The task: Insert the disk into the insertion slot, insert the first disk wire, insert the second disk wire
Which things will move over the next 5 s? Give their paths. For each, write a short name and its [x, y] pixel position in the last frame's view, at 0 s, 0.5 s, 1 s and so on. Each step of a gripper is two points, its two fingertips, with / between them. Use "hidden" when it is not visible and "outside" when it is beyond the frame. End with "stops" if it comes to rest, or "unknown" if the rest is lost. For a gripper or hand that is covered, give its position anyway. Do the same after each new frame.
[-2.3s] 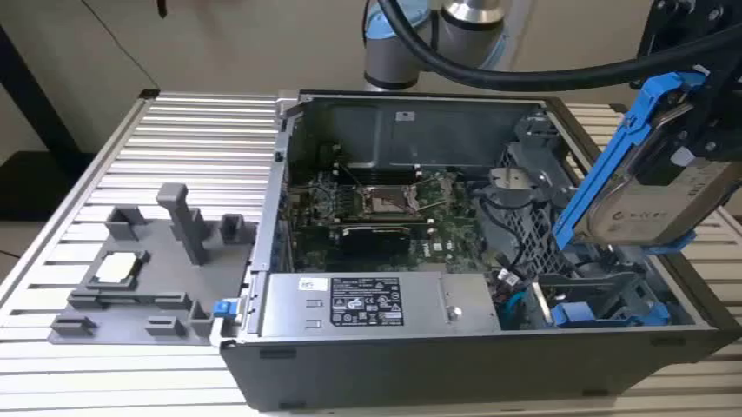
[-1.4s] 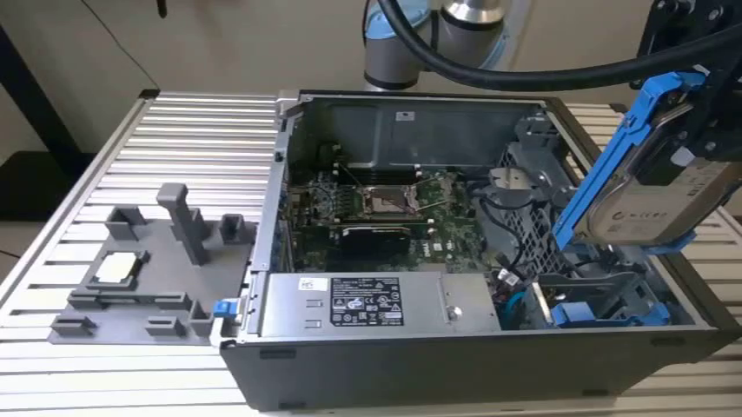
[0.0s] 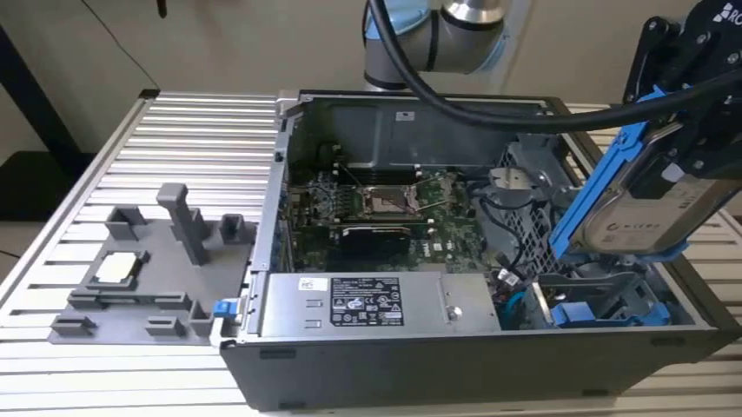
hard disk in blue caddy: [652, 181] [648, 185] [645, 190] [642, 195] [641, 198] [640, 202] [639, 207] [636, 212] [635, 217] [633, 222] [631, 228]
gripper: [627, 172]/[644, 193] [624, 179]/[641, 199] [619, 184]/[635, 204] [616, 187]/[631, 208] [616, 190]/[631, 210] [616, 193]/[631, 214] [615, 197]/[630, 218] [614, 202]/[629, 222] [613, 207]/[627, 227] [612, 211]/[626, 232] [609, 216]/[623, 236]

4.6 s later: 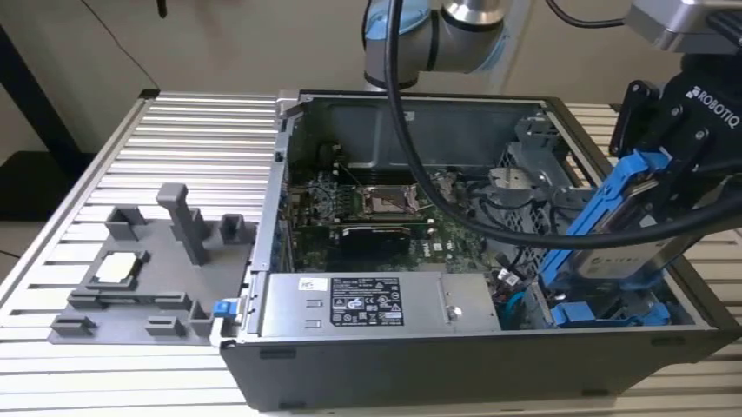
hard disk in blue caddy: [633, 224] [631, 229] [628, 235] [626, 240] [623, 246] [620, 253] [616, 260] [612, 266] [610, 271] [602, 282] [585, 302]
gripper: [611, 212]/[625, 233] [609, 217]/[623, 237] [608, 221]/[622, 242] [607, 226]/[620, 247] [603, 233]/[616, 254] [599, 239]/[611, 260] [594, 245]/[606, 266] [590, 251]/[601, 272] [586, 256]/[597, 277] stops

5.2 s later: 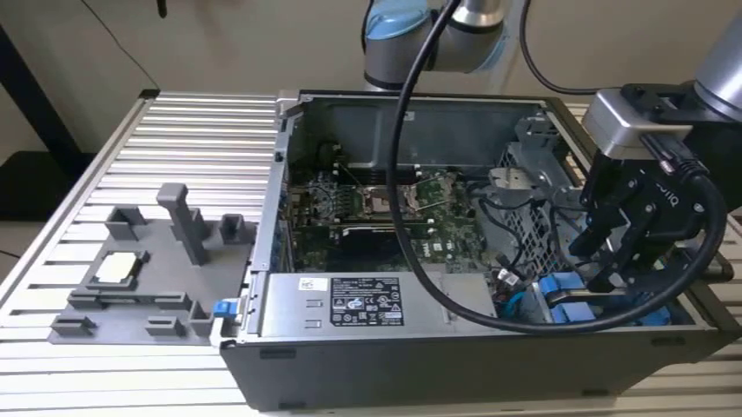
gripper: [583, 253]/[599, 282] [585, 246]/[604, 280] [595, 233]/[616, 267] [597, 229]/[618, 263] [599, 221]/[618, 255] [606, 215]/[625, 248] [603, 207]/[621, 240] [602, 201]/[620, 232] stops

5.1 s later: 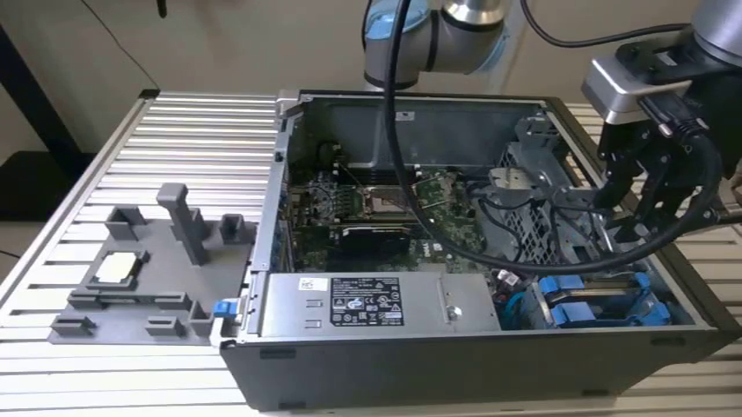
gripper: [605, 203]/[626, 234] [606, 204]/[628, 235] [611, 204]/[633, 235] [611, 205]/[633, 236] [611, 205]/[634, 236] [614, 210]/[630, 231] [618, 217]/[624, 224] [618, 217]/[624, 224] [619, 217]/[625, 225] [622, 219]/[627, 227] [625, 221]/[630, 229]

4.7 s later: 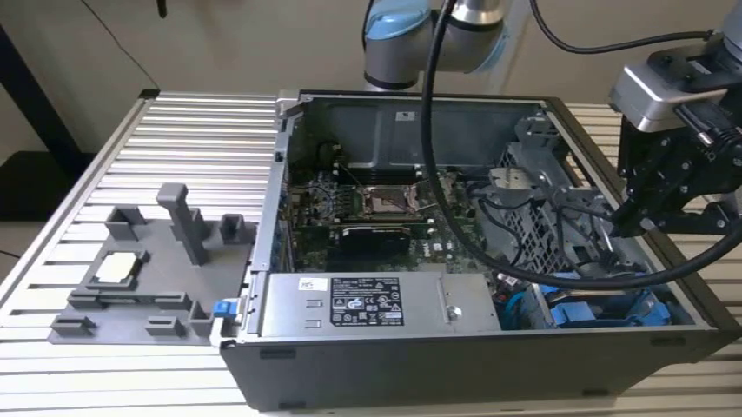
black disk wire: [580, 218] [580, 219] [580, 220] [580, 221] [582, 222] [583, 224] [584, 225] [585, 227] stops
gripper: [624, 220]/[629, 228] [625, 223]/[630, 230] [623, 225]/[629, 233] [621, 229]/[627, 237] [624, 234]/[629, 242] [626, 238]/[632, 246] [630, 242]/[636, 251] [630, 247]/[636, 255] [628, 251]/[633, 259] [628, 255]/[633, 263] [627, 259]/[632, 267]

